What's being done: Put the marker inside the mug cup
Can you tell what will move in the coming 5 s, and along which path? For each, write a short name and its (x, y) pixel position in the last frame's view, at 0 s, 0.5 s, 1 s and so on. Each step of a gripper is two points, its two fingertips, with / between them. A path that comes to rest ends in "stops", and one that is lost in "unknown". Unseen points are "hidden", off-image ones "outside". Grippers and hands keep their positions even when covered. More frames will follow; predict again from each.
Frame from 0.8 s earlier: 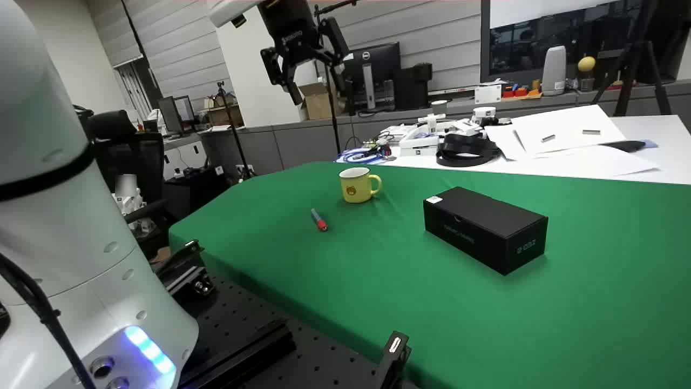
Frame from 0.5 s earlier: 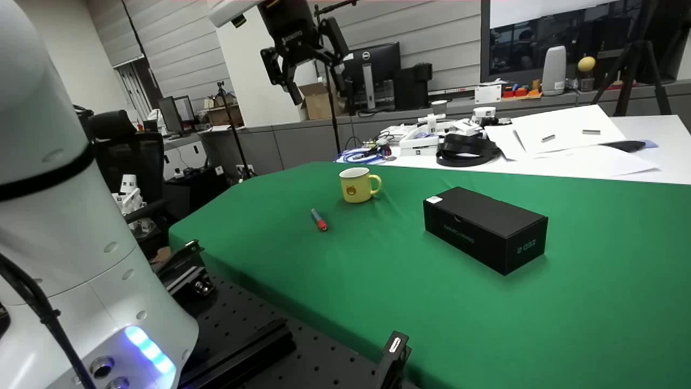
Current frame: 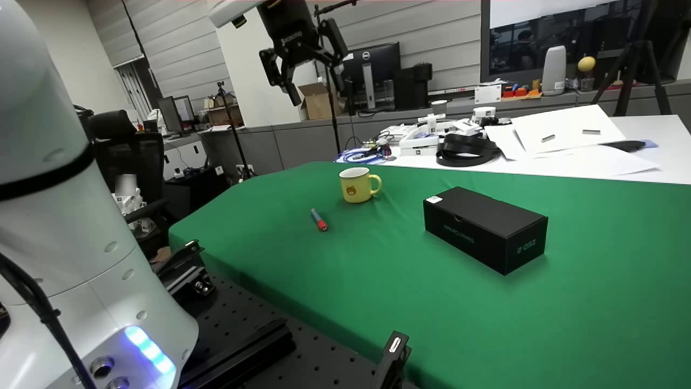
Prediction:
gripper: (340, 89)/(301, 103) (326, 110)/(289, 124) (313, 151)/(281, 165) (319, 167)/(291, 180) (320, 166)/(291, 180) (327, 181)/(298, 195) (329, 191)/(301, 203) (330, 198)/(302, 211) (329, 204)/(301, 216) (325, 211)/(307, 219) (319, 215)/(313, 217)

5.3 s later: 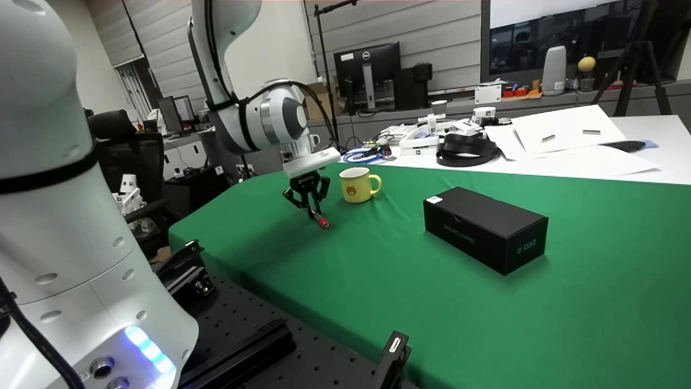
grey marker with red cap: (320, 218) (324, 197) (330, 175) (339, 158) (342, 148) (347, 146) (349, 146) (349, 148) (350, 151) (351, 157) (353, 172)
gripper: (319, 212)/(313, 215) (323, 191)/(317, 194) (327, 167)/(322, 170) (336, 148)/(330, 151) (340, 137)/(334, 140) (346, 135)/(340, 137) (347, 135)/(341, 138) (347, 134)/(341, 136) (349, 133)/(343, 135) (351, 144)/(345, 146) (353, 159)/(347, 161)

